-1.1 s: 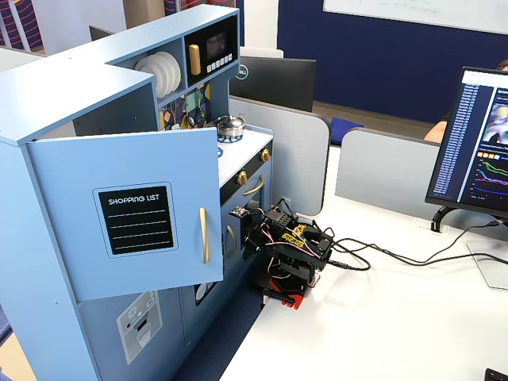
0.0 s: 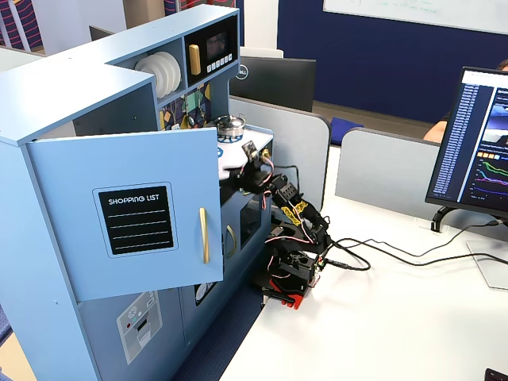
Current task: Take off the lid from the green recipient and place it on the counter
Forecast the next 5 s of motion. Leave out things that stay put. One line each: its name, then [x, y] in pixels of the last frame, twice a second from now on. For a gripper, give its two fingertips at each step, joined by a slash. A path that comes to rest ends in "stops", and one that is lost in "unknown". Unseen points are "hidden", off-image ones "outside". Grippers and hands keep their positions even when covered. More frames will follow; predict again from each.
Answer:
green lid: hidden hidden hidden hidden hidden [211, 120] [214, 137] [217, 156] stops
black robot gripper: [220, 187]/[224, 170] [203, 169]/[206, 161] [195, 161]/[199, 151] [195, 161]/[198, 152] [196, 157]/[199, 153] [210, 133]/[215, 129] [221, 141]/[227, 139] [223, 159]/[231, 155] [224, 172]/[234, 165] [234, 207]/[241, 200] [242, 248]/[245, 244]

